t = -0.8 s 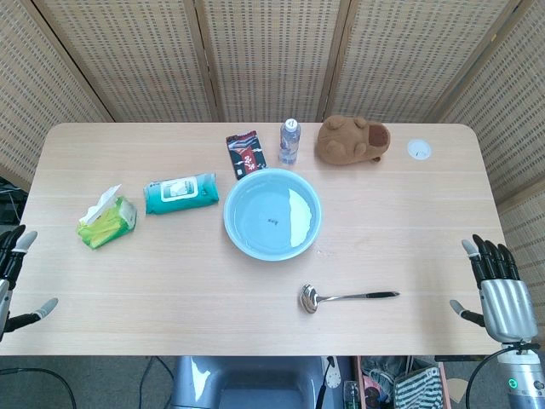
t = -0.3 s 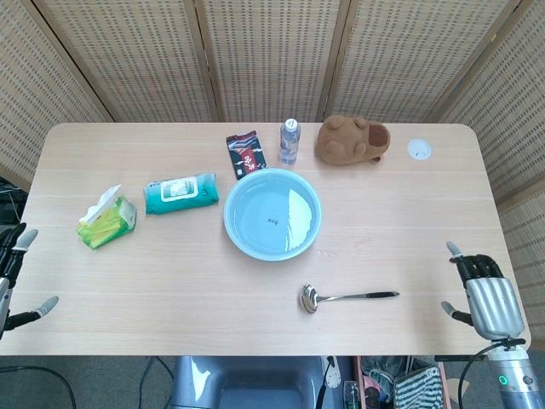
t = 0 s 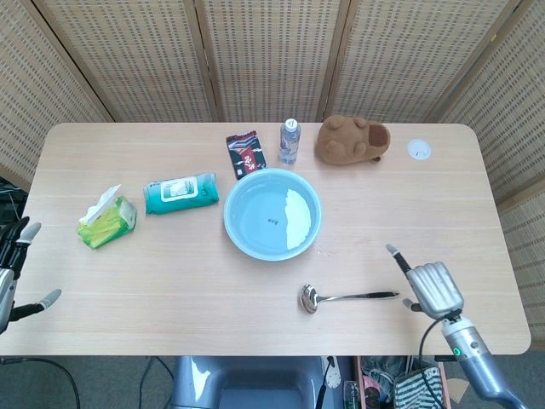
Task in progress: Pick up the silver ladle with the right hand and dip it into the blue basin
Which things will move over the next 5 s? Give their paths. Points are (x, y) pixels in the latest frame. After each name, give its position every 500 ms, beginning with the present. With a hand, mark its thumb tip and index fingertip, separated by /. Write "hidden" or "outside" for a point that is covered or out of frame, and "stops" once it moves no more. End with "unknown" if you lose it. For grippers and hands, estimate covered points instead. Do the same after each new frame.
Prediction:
silver ladle with black handle: (347, 297) (347, 297) (347, 297) (347, 297) (347, 297) (347, 297) (347, 294) (346, 289) (339, 270) (326, 227) (312, 200)
left robot hand: (60, 291)/(40, 224) (63, 285)/(44, 219) (65, 283)/(47, 217) (66, 283)/(49, 217) (66, 282)/(49, 217) (66, 282)/(49, 216) (67, 283)/(50, 217) (68, 283)/(51, 217) (68, 282)/(53, 217) (68, 280)/(53, 215) (63, 277)/(45, 211)
right robot hand: (404, 301)/(387, 246) (383, 304)/(370, 275) (379, 306)/(368, 284) (378, 305)/(369, 288) (374, 301)/(368, 289) (372, 297)/(367, 290) (375, 294)/(371, 286) (375, 287)/(371, 279) (370, 266)/(366, 258) (359, 224)/(354, 215) (337, 199)/(332, 190)

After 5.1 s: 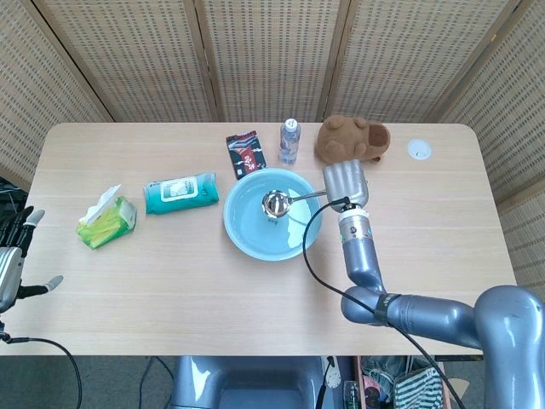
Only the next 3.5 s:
silver ladle with black handle: (310, 196) (312, 194) (311, 199) (312, 218) (313, 222) (307, 210) (310, 200) (309, 195)
right robot hand: (333, 195)/(329, 187) (324, 193)/(320, 184) (317, 200)/(313, 190) (320, 220)/(317, 210) (331, 221)/(331, 212) (327, 210)/(327, 201) (330, 201)/(330, 191) (331, 196)/(331, 187)

